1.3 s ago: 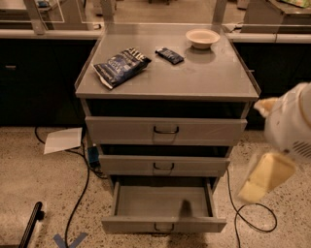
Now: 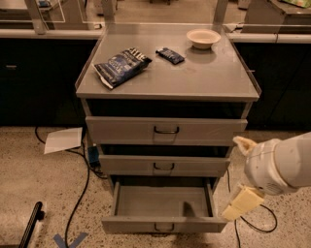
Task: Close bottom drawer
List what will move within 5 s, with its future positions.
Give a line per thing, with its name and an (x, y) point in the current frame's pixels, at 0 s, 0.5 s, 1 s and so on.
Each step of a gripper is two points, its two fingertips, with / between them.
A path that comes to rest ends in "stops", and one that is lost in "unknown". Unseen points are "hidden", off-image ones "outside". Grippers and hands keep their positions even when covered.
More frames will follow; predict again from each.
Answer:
white robot gripper with yellow fingers: (225, 217)/(234, 139) (217, 222)/(229, 148) (208, 227)/(224, 157) (193, 240)/(214, 179) (187, 232)/(206, 189) (185, 223)/(198, 198) (191, 212)/(193, 208) (191, 211)/(193, 207) (191, 209)/(192, 206) (190, 209)/(191, 206) (187, 211)/(189, 208)

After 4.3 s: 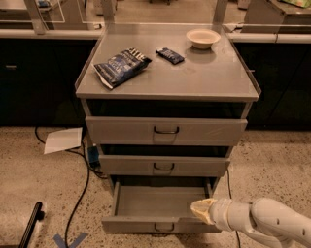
gray drawer with black handle: (163, 205) (163, 205) (163, 205) (163, 205) (163, 205) (163, 205) (163, 205) (163, 204) (163, 201) (163, 196) (163, 191)
white robot gripper with yellow fingers: (190, 208)/(192, 205) (188, 210)/(189, 207) (186, 212)/(188, 209) (185, 219)/(186, 216) (185, 226)/(186, 223) (185, 229)/(186, 226) (183, 229)/(185, 226) (182, 225)/(183, 222) (182, 220)/(183, 218) (183, 218)/(184, 216) (183, 211)/(184, 209)

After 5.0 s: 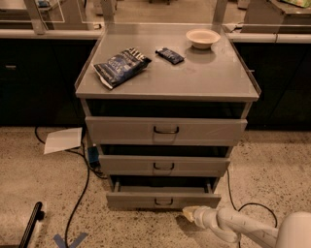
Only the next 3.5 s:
white robot gripper with yellow fingers: (183, 211)/(184, 209) (182, 204)/(183, 201) (182, 197)/(183, 194) (183, 192)/(184, 189) (185, 194)/(186, 192) (185, 198)/(186, 195) stops

